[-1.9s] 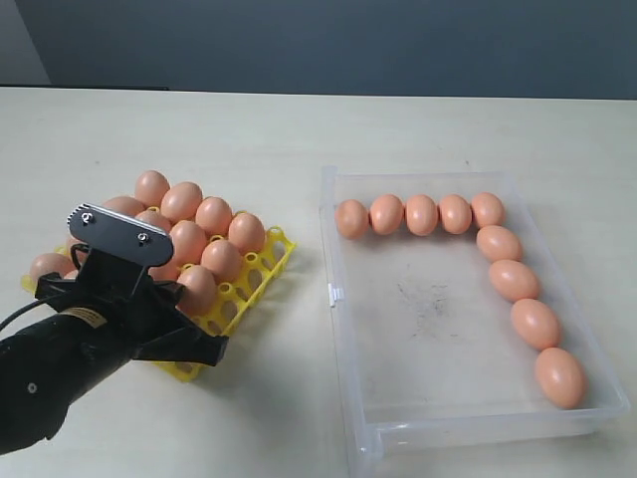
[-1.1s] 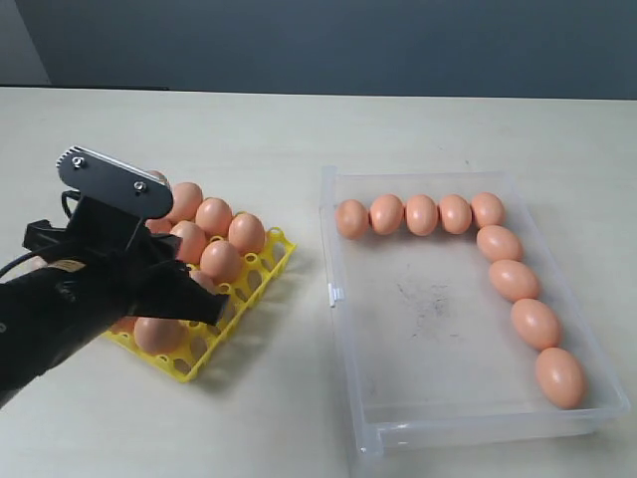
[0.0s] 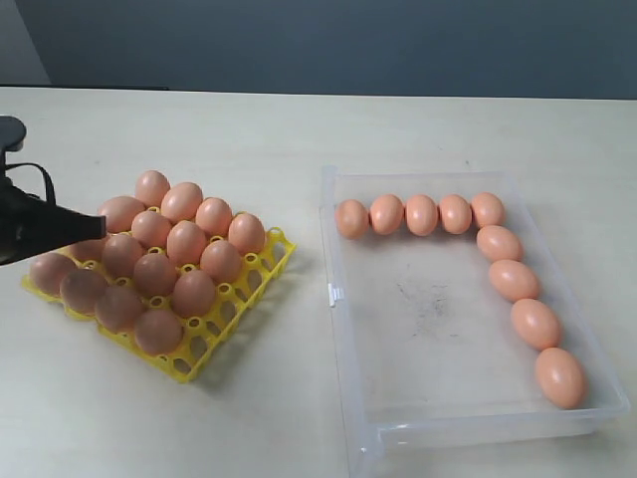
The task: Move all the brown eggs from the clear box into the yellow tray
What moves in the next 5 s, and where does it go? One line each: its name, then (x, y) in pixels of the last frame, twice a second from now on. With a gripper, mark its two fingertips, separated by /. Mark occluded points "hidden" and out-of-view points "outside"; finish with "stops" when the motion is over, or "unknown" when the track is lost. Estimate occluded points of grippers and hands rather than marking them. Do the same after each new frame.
yellow egg tray: (162, 280) (162, 280) (162, 280) (218, 283) (255, 275) stops
clear plastic box: (456, 309) (456, 309) (456, 309) (468, 308) (488, 306) stops
brown egg: (158, 331) (158, 331) (158, 331) (241, 334) (305, 323) stops
robot's left gripper: (38, 218)/(38, 218) (18, 233)/(18, 233) (62, 238)/(63, 238) (127, 254)/(128, 254) (152, 271)/(152, 271) (178, 141)/(178, 141) (243, 190)/(244, 190) (232, 172)/(232, 172) (259, 204)/(259, 204) (250, 206)/(250, 206) (250, 221)/(250, 221)

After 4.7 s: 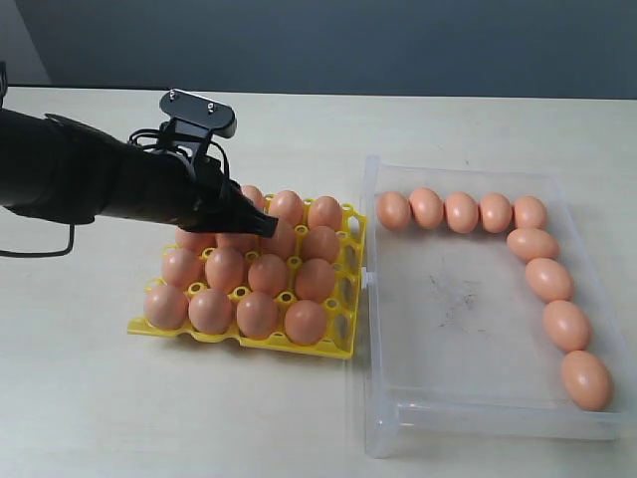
robot's left gripper: (250, 211)/(250, 211) (245, 216)/(245, 216) (276, 194)/(276, 194) (263, 261)/(263, 261) (262, 262)/(262, 262) (247, 245)/(247, 246) (187, 165)/(188, 165) (80, 181)/(80, 181) (23, 169)/(24, 169) outside outside

